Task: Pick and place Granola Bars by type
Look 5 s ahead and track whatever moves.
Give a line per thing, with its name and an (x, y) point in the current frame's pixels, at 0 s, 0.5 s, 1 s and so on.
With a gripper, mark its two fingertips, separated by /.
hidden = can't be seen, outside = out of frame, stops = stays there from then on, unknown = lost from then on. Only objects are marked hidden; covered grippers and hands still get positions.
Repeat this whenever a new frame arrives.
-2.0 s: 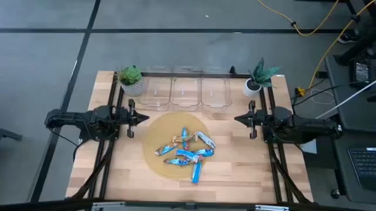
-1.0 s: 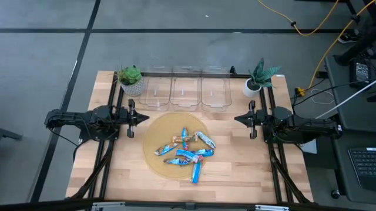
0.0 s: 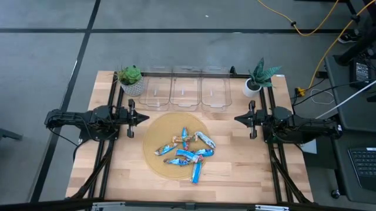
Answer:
robot's left gripper: (150, 118)/(150, 118) (150, 118)/(150, 118) (150, 118)/(150, 118) (150, 118)/(150, 118) (150, 118)/(150, 118) (149, 114)/(149, 114) (148, 109)/(148, 109) (145, 102)/(145, 102) (163, 113)/(163, 113) (165, 130)/(166, 134) (165, 137)/(167, 146)
robot's right gripper: (235, 118)/(235, 118) (235, 118)/(235, 118) (235, 118)/(235, 118) (235, 118)/(235, 118) (235, 116)/(235, 116) (239, 111)/(239, 110) stops

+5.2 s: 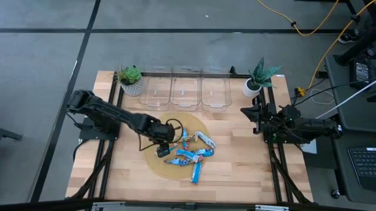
blue and tan granola bar: (166, 149) (166, 149) (166, 149) (167, 149) (167, 145) (170, 125) (165, 100) (162, 83) (163, 75) (162, 73) (160, 80)
robot's left gripper: (165, 139)/(168, 148) (166, 143)/(169, 152) (167, 143)/(169, 151) (167, 148)/(168, 150) (168, 148)/(168, 149) (170, 118)/(171, 119) (163, 97)/(163, 98) (161, 70)/(161, 71) (161, 69)/(162, 70) (161, 73)/(162, 74) (162, 79)/(162, 79)

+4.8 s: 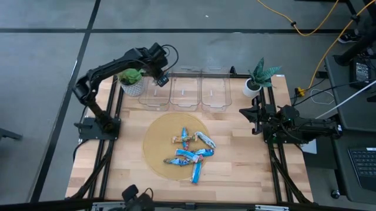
blue and tan granola bar: (161, 77) (159, 85) (160, 87) (160, 87) (160, 86) (160, 86) hidden (160, 86) stops
robot's left gripper: (161, 76)/(162, 76) (162, 83)/(163, 84) (162, 86)/(163, 87) (160, 84)/(162, 86) (162, 83)/(164, 86) (169, 83)/(171, 87) (184, 99)/(184, 104) (189, 123)/(189, 128) (190, 136)/(191, 141) (186, 131)/(187, 141) (180, 134)/(180, 143)

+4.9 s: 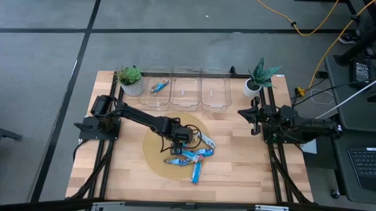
tan and blue granola bar: (184, 139) (184, 139) (185, 138) (187, 138) (196, 136) (194, 121) (190, 102) (170, 78) (163, 76) (160, 84) (158, 94)
robot's left gripper: (180, 134)/(181, 143) (180, 134)/(181, 143) (181, 136)/(181, 140) (183, 139)/(183, 140) (192, 137)/(192, 137) (202, 122)/(202, 122) (187, 100)/(187, 101) (162, 77)/(163, 77) (154, 77)/(154, 78) (157, 86)/(157, 86) (157, 96)/(157, 96)

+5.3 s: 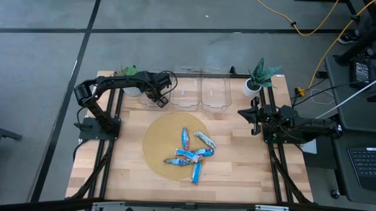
blue and red granola bar: (185, 138) (185, 138) (185, 138) (185, 138) (185, 138) (185, 138) (185, 138) (185, 138) (187, 138) (190, 132) (193, 122)
robot's left gripper: (155, 97)/(156, 98) (161, 94)/(163, 96) (169, 92)/(171, 95) (173, 111)/(174, 115) (181, 132)/(182, 136) (183, 139)/(187, 143) (183, 131)/(190, 136) (183, 130)/(190, 134) (185, 131)/(188, 133) (190, 126)/(192, 127) (192, 109)/(194, 110)

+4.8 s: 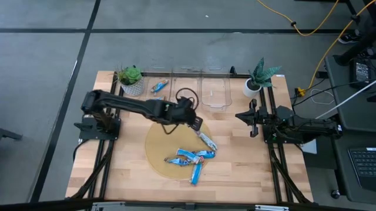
blue and red granola bar: (193, 124) (192, 119) (188, 104) (184, 90) (182, 79) (183, 84) (185, 86) (186, 87) stops
robot's left gripper: (194, 114)/(195, 115) (192, 106)/(194, 108) (192, 88)/(194, 90) (187, 74)/(187, 76) (185, 71)/(186, 72) (185, 79)/(186, 80) (187, 81)/(188, 82) (186, 80)/(189, 83) (186, 68)/(188, 72) (178, 78)/(178, 85) (171, 111)/(168, 118)

